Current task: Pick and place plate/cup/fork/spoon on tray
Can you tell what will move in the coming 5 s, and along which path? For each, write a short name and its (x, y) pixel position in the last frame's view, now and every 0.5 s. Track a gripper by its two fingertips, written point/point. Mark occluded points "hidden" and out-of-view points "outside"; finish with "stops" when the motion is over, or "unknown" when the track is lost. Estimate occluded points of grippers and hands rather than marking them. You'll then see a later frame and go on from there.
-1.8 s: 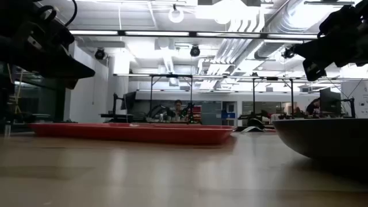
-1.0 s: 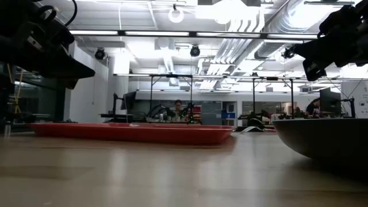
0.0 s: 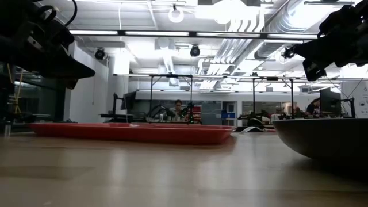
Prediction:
robot's left gripper: (94, 75)/(94, 75) (94, 75)/(94, 75) (94, 75)/(94, 75) (94, 75)/(94, 75) (105, 17)/(104, 14) outside outside outside outside outside (121, 67)/(121, 67)

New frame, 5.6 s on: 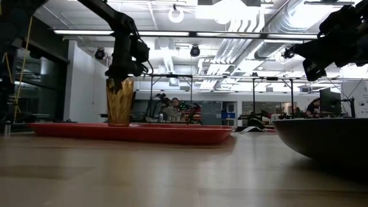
dark round plate: (336, 143) (336, 143) (336, 143) (336, 143) (336, 143) (336, 143) (336, 143) (336, 143) (336, 143) (336, 143) (334, 133)
robot's left gripper: (114, 92)/(114, 92) (116, 92)/(118, 92) (120, 85)/(126, 84) (134, 63)/(141, 61) (174, 5)/outside outside outside outside outside stops
robot's right gripper: (295, 52)/(295, 52) (295, 51)/(295, 52) (295, 51)/(295, 51) (295, 52)/(295, 52) (295, 51)/(295, 51) outside outside/(271, 1) (291, 13)/(295, 32) outside outside outside

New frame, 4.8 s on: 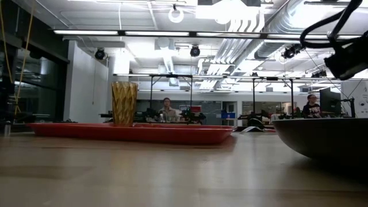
dark round plate: (336, 143) (331, 119) (326, 95) (321, 72) (319, 55) (316, 38) (305, 24) (263, 22) (221, 20) (169, 77) (157, 102)
robot's right gripper: outside outside outside outside outside outside outside (355, 11)/(355, 11) (246, 43)/(246, 43) (211, 103)/(211, 103) (201, 125)/(201, 125)

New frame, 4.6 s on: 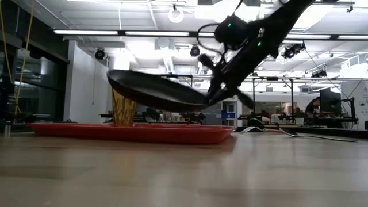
dark round plate: (158, 91) (156, 105) (154, 119) (154, 122) stops
metal spoon: (316, 136) (316, 136) (316, 136) (316, 136) (316, 136) (314, 136) (311, 136) (303, 129) (281, 109) (263, 91) (257, 86)
robot's right gripper: (203, 107)/(203, 107) (199, 122)/(199, 123) (193, 116)/(199, 122) (204, 108)/(213, 115) (293, 119)/(302, 117) (312, 140)/(320, 138) (314, 140)/(315, 140) (307, 131)/(307, 131) (282, 105)/(282, 105) (263, 92)/(263, 92) (257, 86)/(257, 86)

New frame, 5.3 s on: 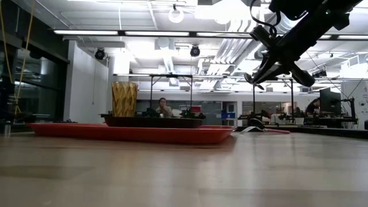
metal spoon: (254, 82) (251, 79) (239, 79) (218, 99) (214, 121) (217, 127) (221, 129) stops
robot's right gripper: (253, 83)/(253, 83) (252, 82)/(252, 82) (243, 70)/(243, 70) (212, 96)/(212, 96) (214, 125)/(214, 125) (217, 128)/(217, 128) (213, 126)/(221, 131) (236, 89)/(245, 93) (258, 94)/(266, 101) (248, 82)/(255, 90) (241, 72)/(246, 81)

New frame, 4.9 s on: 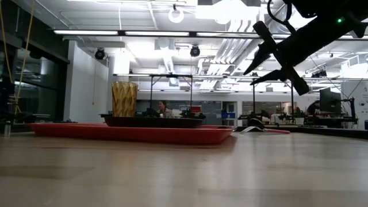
fork with red handle: (265, 131) (265, 131) (265, 131) (261, 131) (255, 130) (254, 130) (255, 130) (255, 130) (241, 99) (226, 66) (217, 33)
robot's right gripper: (244, 75)/(249, 83) (230, 68)/(236, 74) (261, 115)/(270, 117) (262, 127)/(268, 130) (255, 128)/(261, 131) (252, 125)/(258, 129) (252, 131)/(258, 135) (258, 133)/(261, 134) (263, 112)/(263, 112) (242, 79)/(242, 79) (208, 28)/(208, 28)

